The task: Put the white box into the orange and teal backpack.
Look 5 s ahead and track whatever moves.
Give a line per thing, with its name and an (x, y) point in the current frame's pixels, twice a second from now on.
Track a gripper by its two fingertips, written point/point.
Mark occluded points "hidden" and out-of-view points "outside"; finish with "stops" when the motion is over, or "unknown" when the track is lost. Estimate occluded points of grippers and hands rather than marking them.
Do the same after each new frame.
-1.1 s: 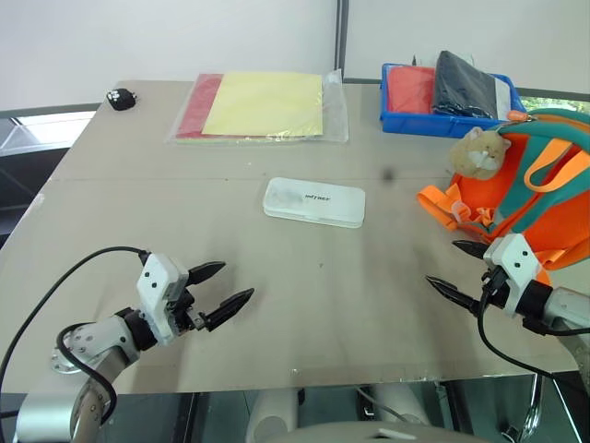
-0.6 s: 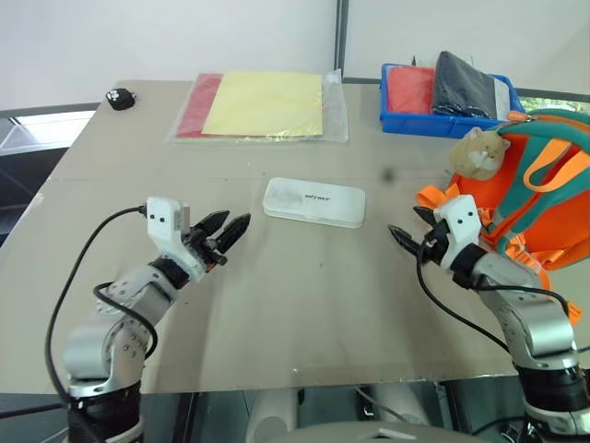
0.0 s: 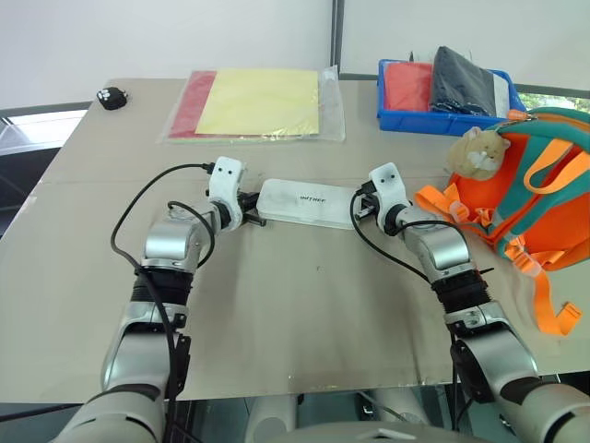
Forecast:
white flat box: (309, 203) (316, 253) (318, 258) (298, 258) (312, 252) (320, 240) (307, 218) (233, 165) (215, 142) (249, 155) (275, 183)
orange and teal backpack: (537, 189) (537, 189) (537, 189) (537, 189) (537, 189) (537, 189) (528, 181) (454, 161) (404, 160) (399, 172) (397, 167)
tan plush hamster zipper charm: (479, 154) (479, 154) (479, 154) (479, 154) (479, 154) (479, 154) (467, 140) (379, 131) (323, 160) (323, 203) (337, 220)
left gripper: (275, 201)/(267, 194) (273, 256)/(268, 254) (233, 275)/(219, 275) (289, 248)/(279, 255) (295, 246)/(285, 253) (304, 234)/(294, 241) (292, 212)/(282, 218) (221, 162)/(219, 170) (203, 143)/(198, 149) (232, 159)/(220, 161) (255, 191)/(243, 187)
right gripper: (347, 213)/(350, 204) (355, 243)/(358, 237) (358, 247)/(360, 242) (338, 251)/(342, 246) (384, 245)/(404, 227) (484, 214)/(504, 214) (483, 169)/(499, 176) (399, 142)/(412, 152) (357, 163)/(370, 169) (365, 195)/(377, 197) (368, 183)/(379, 187)

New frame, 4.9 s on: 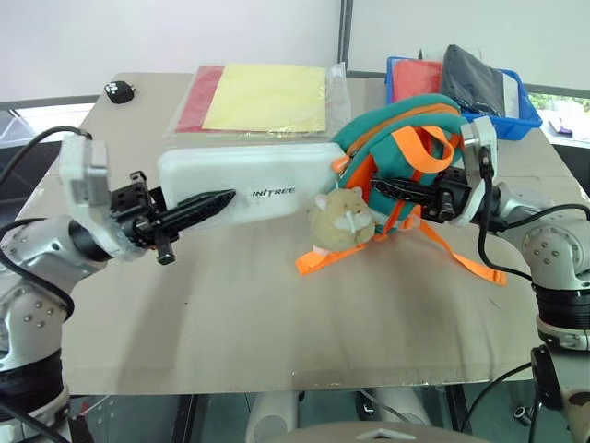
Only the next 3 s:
white flat box: (254, 186) (355, 173) hidden hidden hidden hidden hidden
orange and teal backpack: (399, 166) (389, 169) (373, 162) (371, 167) (355, 159) (357, 152) (375, 156)
tan plush hamster zipper charm: (340, 220) (322, 220) (321, 203) (314, 188) (263, 170) (267, 223) (265, 189)
left gripper: (236, 192)/(224, 189) (330, 188)/(321, 177) (269, 197)/(264, 186) (337, 201)/(320, 197) (279, 179)/(266, 179) (281, 228)/(269, 227) (282, 198)/(258, 195)
right gripper: (370, 183)/(381, 186) (360, 186)/(372, 189) (353, 179)/(364, 182) (351, 176)/(362, 178) (386, 146)/(393, 148) (389, 132)/(398, 134) (391, 170)/(410, 161)

